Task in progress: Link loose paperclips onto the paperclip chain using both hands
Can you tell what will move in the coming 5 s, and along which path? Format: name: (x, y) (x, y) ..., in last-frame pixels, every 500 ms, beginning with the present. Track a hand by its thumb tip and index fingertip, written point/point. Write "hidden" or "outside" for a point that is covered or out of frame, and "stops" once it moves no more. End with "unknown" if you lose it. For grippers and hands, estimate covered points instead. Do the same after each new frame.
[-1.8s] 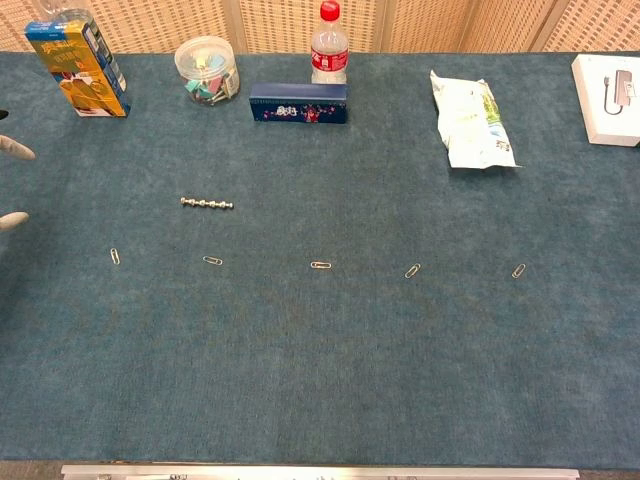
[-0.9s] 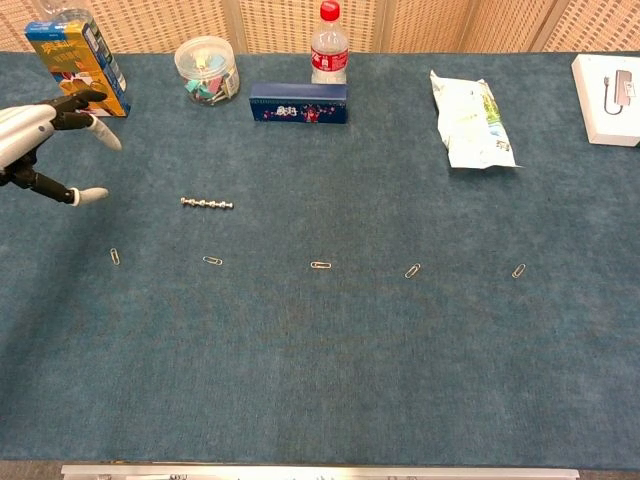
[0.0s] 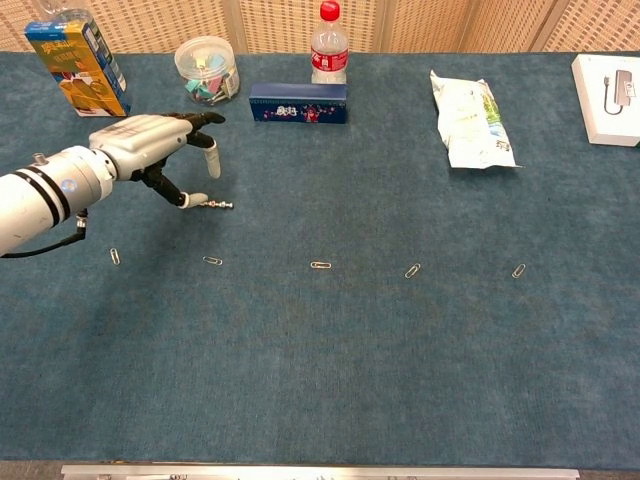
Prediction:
silver beaded magnetic rod: (207, 203) (207, 203) (207, 203) (207, 203) (207, 203) (207, 203) (207, 203) (206, 204) (207, 207) (206, 203) (194, 197)
left robot hand: (205, 197)/(215, 176) (211, 195)/(219, 179) (206, 201)/(213, 187) (212, 204)/(217, 192) (216, 206)/(219, 195) (219, 207)/(220, 197) (216, 208)/(217, 199) (214, 209)/(214, 200) (216, 209)/(212, 200) (215, 205)/(210, 196) (203, 199)/(197, 190)

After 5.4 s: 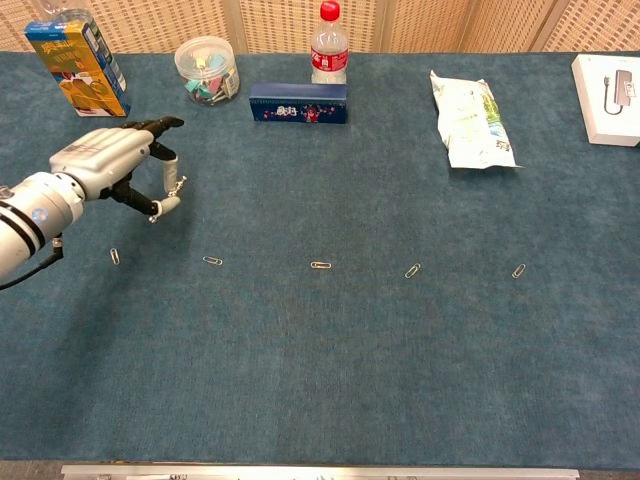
silver beaded magnetic rod: (168, 199) (141, 225) (124, 236) (128, 232) (157, 224) (198, 229) (220, 236) (228, 227) (248, 202) (294, 188) (347, 192)
metal paperclip: (115, 256) (115, 256) (115, 256) (115, 252) (143, 244) (183, 249) (204, 255) (211, 246) (230, 220) (273, 202) (322, 203)
metal paperclip: (212, 260) (212, 260) (212, 260) (212, 260) (212, 260) (212, 260) (213, 261) (220, 254) (238, 230) (280, 213) (329, 216)
left robot hand: (178, 200)/(171, 191) (152, 226)/(143, 217) (134, 236)/(126, 228) (138, 232)/(130, 224) (166, 225)/(158, 216) (207, 230)/(200, 222) (229, 237)/(222, 229) (238, 228)/(231, 220) (258, 204)/(250, 196) (304, 190)/(297, 181) (356, 196)/(351, 185)

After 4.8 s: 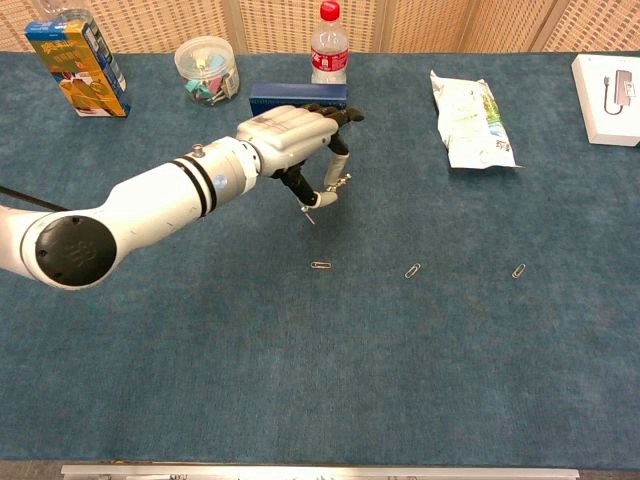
silver beaded magnetic rod: (326, 193) (379, 191) (375, 187) (371, 196) stops
metal paperclip: (302, 205) (352, 200) (370, 188) (394, 184) (394, 184) (394, 184) (394, 184) (394, 184) (394, 184) (394, 184) hidden
metal paperclip: (309, 217) (358, 214) (375, 201) (401, 196) stops
left robot hand: (335, 196)/(329, 186) (388, 195)/(383, 184) (378, 177)/(390, 144) (314, 158)/(346, 94) (185, 140)/(204, 78) (49, 176)/(58, 128) outside outside outside outside outside
right robot hand: outside outside outside outside outside (606, 51)/(625, 2) (505, 75)/(496, 38) (436, 99)/(420, 76) (395, 137)/(377, 118) (380, 168)/(361, 152) (374, 187)/(357, 171)

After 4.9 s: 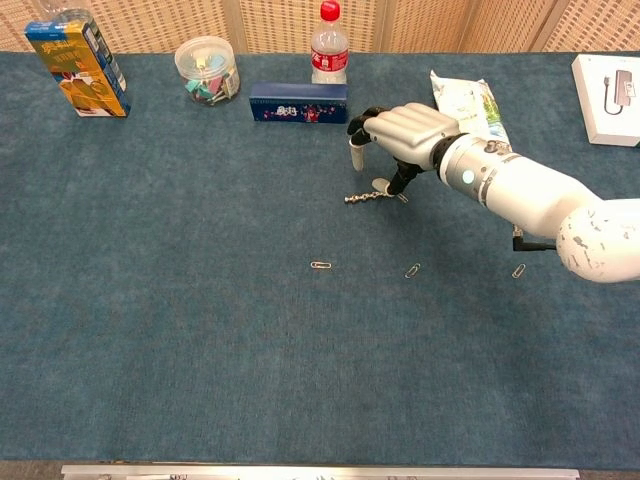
right robot hand: (375, 183)/(358, 168) (368, 201)/(353, 181) (362, 206)/(350, 189) (359, 207)/(350, 191) (359, 211)/(350, 196) (368, 219)/(360, 206) (360, 208)/(356, 195) (363, 215)/(355, 202) (362, 217)/(354, 204) stops

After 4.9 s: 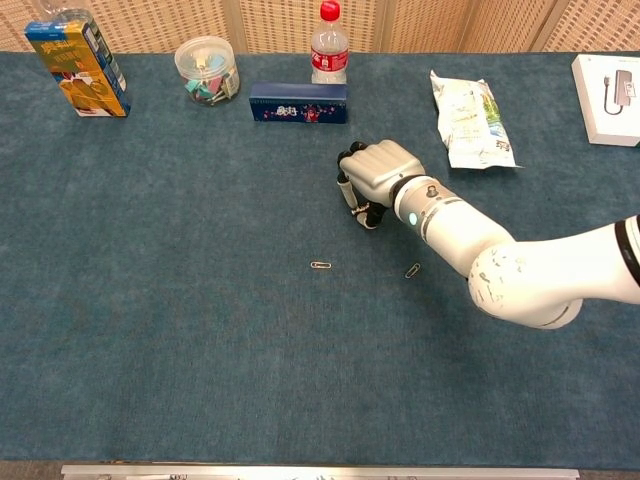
silver beaded magnetic rod: (376, 204) (377, 203) (381, 202) (394, 200) (398, 202) (400, 205) (407, 214) (419, 232) (424, 246) (422, 252) (432, 231)
metal paperclip: hidden hidden hidden hidden hidden (400, 219) (406, 229) (417, 246) (421, 261) (420, 267) (427, 246)
metal paperclip: hidden hidden hidden (412, 208) (406, 220) (399, 227) (405, 237) (416, 255) (420, 269) (419, 275) (426, 254)
metal paperclip: (412, 270) (412, 270) (412, 270) (412, 270) (412, 270) (412, 270) (412, 270) (412, 270) (412, 270) (411, 271) (419, 249)
right robot hand: (360, 217)/(354, 207) (360, 216)/(356, 208) (363, 213)/(360, 206) (378, 205)/(375, 197) (392, 202)/(389, 193) (399, 204)/(395, 193) (408, 213)/(404, 203) (421, 232)/(417, 220) (426, 246)/(422, 235) (425, 252)/(421, 241) (436, 229)/(433, 218)

